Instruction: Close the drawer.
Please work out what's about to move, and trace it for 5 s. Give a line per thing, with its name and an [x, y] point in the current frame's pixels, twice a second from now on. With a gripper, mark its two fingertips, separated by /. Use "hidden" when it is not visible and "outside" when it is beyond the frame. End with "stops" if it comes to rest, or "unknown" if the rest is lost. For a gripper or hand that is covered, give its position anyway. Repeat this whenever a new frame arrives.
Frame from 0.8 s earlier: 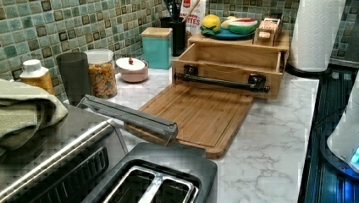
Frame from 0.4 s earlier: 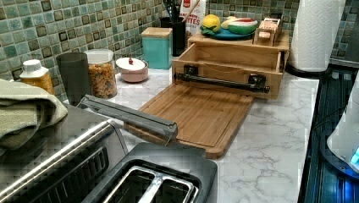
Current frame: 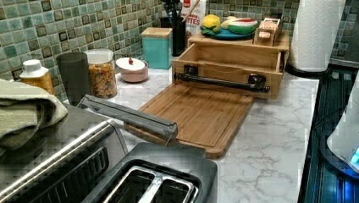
wooden drawer with black handle: [228, 71] [228, 71] [228, 71] [228, 71] [228, 71] [229, 70] [229, 69] [230, 68] [232, 64] [235, 57] [237, 53]
black robot gripper: [174, 27]/[177, 26] [181, 43]/[184, 42] [187, 59]/[190, 58] [183, 65]/[186, 64] [182, 74]/[186, 73] [193, 85]/[196, 84] [201, 88]/[204, 87] [208, 90]/[211, 89] [215, 89]/[217, 88] [220, 80]/[222, 79] [225, 71]/[228, 70]

